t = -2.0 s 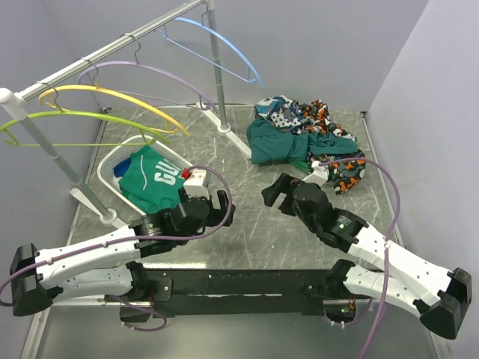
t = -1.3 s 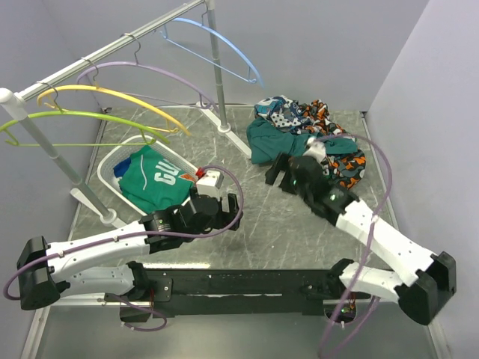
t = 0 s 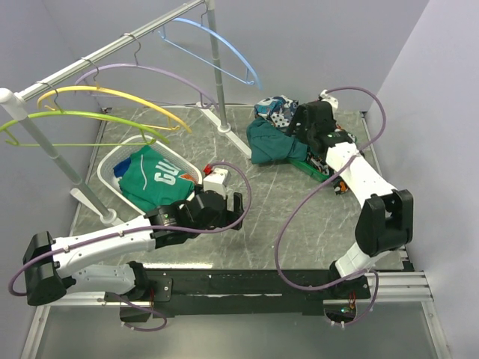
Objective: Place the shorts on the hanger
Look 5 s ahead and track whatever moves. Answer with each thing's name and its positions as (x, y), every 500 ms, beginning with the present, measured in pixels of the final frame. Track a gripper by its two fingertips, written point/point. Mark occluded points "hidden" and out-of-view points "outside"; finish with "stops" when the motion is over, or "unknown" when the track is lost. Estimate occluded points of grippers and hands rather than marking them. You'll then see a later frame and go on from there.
teal drawstring shorts: (289, 143) (289, 143) (290, 138) (292, 137) (297, 130) (301, 123) (303, 114) (311, 131) (305, 160) (260, 209) (254, 215)
robot's left gripper: (219, 206)/(244, 212) (218, 206)/(244, 212) (218, 206)/(244, 212) (218, 205)/(243, 211) (217, 204)/(243, 210) (217, 204)/(243, 210) (217, 203)/(242, 209) (217, 203)/(242, 208) (219, 203)/(244, 208) (200, 192)/(223, 194) (201, 198)/(219, 197)
robot's right gripper: (289, 130)/(310, 138) (280, 145)/(292, 149) (285, 125)/(285, 125) (287, 119)/(287, 119) (291, 100)/(291, 100) (299, 86)/(299, 86) (305, 72)/(305, 72) (325, 76)/(325, 76) (310, 116)/(310, 116) (283, 206)/(301, 211) (248, 216)/(267, 215)

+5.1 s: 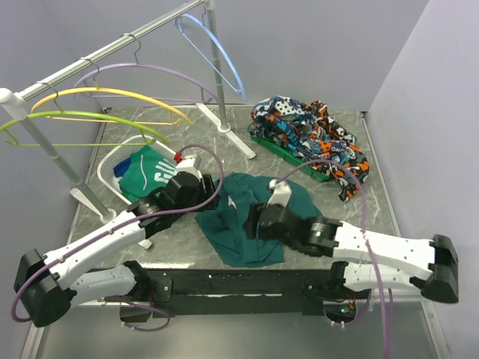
teal drawstring shorts: (254, 215) (255, 215) (259, 215) (261, 216) (263, 217) (266, 210) (271, 179) (272, 193) (267, 205) (267, 210) (267, 210)
robot's left gripper: (203, 196)/(219, 195) (212, 195)/(227, 193) (217, 193)/(226, 193) (218, 190)/(225, 190) (226, 188)/(233, 188) (227, 178)/(227, 178) (198, 149)/(198, 149) (212, 203)/(212, 203) (215, 216)/(218, 216) (210, 211)/(225, 211) (209, 209)/(224, 210)
robot's right gripper: (243, 225)/(262, 224) (238, 250)/(260, 247) (276, 230)/(276, 230) (293, 227)/(293, 227) (299, 224)/(299, 224) (308, 207)/(308, 207) (336, 134)/(336, 134) (315, 167)/(315, 167) (296, 197)/(303, 200) (282, 142)/(302, 145) (252, 55)/(271, 48)

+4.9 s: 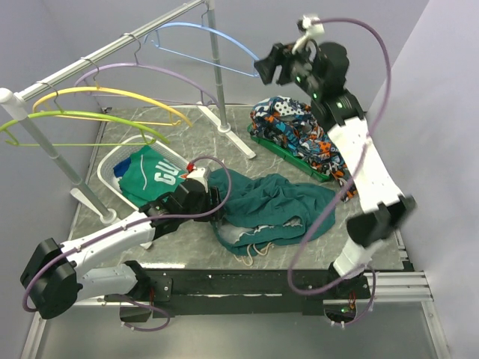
light blue hanger: (209, 43) (207, 43) (205, 45) (212, 48) (207, 46) (204, 42) (209, 42) (220, 54) (256, 90) (295, 155) (292, 213)
robot's left gripper: (209, 210)/(225, 210) (210, 207)/(225, 208) (210, 208)/(226, 209) (210, 208)/(225, 209) (210, 207)/(225, 208) (210, 207)/(225, 208) (210, 206)/(225, 207) (211, 206)/(224, 207) (209, 208)/(222, 209) (214, 223)/(224, 225) (209, 220)/(211, 220)
robot's right gripper: (255, 62)/(275, 57) (242, 57)/(258, 47) (229, 66)/(238, 59) (225, 65)/(231, 60) (222, 64)/(225, 62) (218, 61)/(221, 59) (223, 58)/(225, 56) (231, 71)/(234, 70) (266, 102)/(269, 100) (313, 177)/(316, 176) (316, 230)/(319, 229)

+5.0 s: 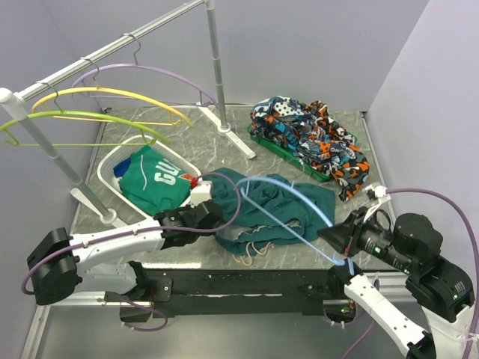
teal drawstring shorts: (267, 210) (267, 209) (267, 208) (265, 207) (260, 205) (246, 204) (243, 205) stops
light blue hanger: (293, 212) (284, 216) (275, 220) (268, 218) (259, 212) (239, 207) (225, 210) (222, 210) stops
robot's left gripper: (208, 221)/(211, 221) (214, 208)/(215, 208) (214, 210)/(215, 210) (216, 200)/(217, 200) (217, 199)/(218, 199) (203, 187)/(205, 188) (199, 192)/(212, 195) (216, 188)/(233, 196) (225, 181)/(236, 185) (229, 182)/(229, 183) (227, 183)/(227, 183)
robot's right gripper: (317, 228)/(319, 227) (310, 248)/(312, 247) (299, 234)/(301, 233) (290, 231)/(292, 230) (281, 228)/(283, 227) (260, 232)/(261, 230) (246, 232)/(248, 230) (245, 232)/(246, 230) (244, 233)/(246, 231) (243, 230)/(255, 220) (258, 223)/(267, 222)

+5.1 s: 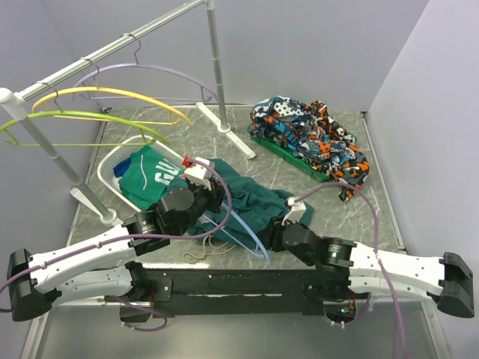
teal drawstring shorts: (242, 205) (242, 205) (242, 205) (242, 206) (242, 207) (242, 208) (243, 208) (243, 207) (244, 206) (240, 202) (255, 220)
light blue hanger: (222, 213) (222, 213) (226, 210) (231, 202) (232, 199) (232, 198) (232, 197) (232, 195) (231, 194) (228, 185) (236, 196)
robot's left gripper: (227, 183)/(227, 183) (226, 182)/(226, 183) (221, 173)/(222, 173) (217, 164)/(217, 164) (215, 163)/(216, 163) (211, 164)/(212, 164) (211, 163)/(212, 163) (211, 162)/(212, 162) (217, 165)/(218, 165) (217, 152)/(217, 152) (231, 158)/(231, 158)
robot's right gripper: (257, 233)/(267, 231) (252, 242)/(267, 239) (265, 230)/(265, 230) (279, 231)/(279, 231) (286, 229)/(286, 229) (290, 222)/(290, 222) (293, 217)/(293, 217) (286, 213)/(286, 213) (274, 202)/(274, 202) (272, 183)/(275, 186) (283, 191)/(299, 182)

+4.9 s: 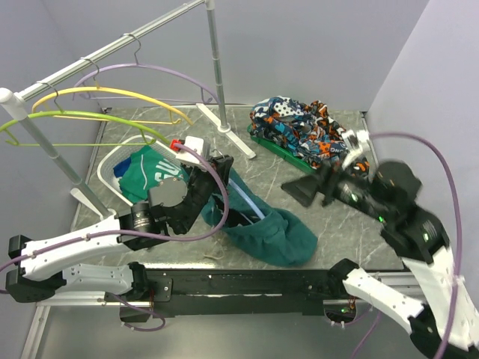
teal drawstring shorts: (255, 220) (252, 221) (256, 225) (260, 225) (260, 218) (262, 204) (265, 178) (257, 147) (255, 134) (254, 137) (252, 134)
light blue hanger: (235, 196) (240, 198) (250, 193) (259, 185) (265, 178) (268, 163) (265, 124) (253, 88) (249, 77) (247, 78) (245, 75)
robot's left gripper: (231, 156)/(231, 157) (237, 160)/(238, 160) (252, 152)/(252, 152) (261, 149)/(261, 149) (258, 137)/(279, 143) (227, 136)/(255, 144) (207, 151)/(233, 159) (195, 161)/(220, 170) (183, 168)/(207, 178) stops
robot's right gripper: (280, 182)/(297, 177) (267, 221)/(282, 204) (265, 224)/(282, 210) (276, 217)/(281, 214) (286, 212)/(290, 210) (288, 197)/(293, 195) (286, 143)/(291, 142) (276, 104)/(281, 102) (272, 93)/(277, 90) (281, 103)/(286, 100) (267, 80)/(271, 77)

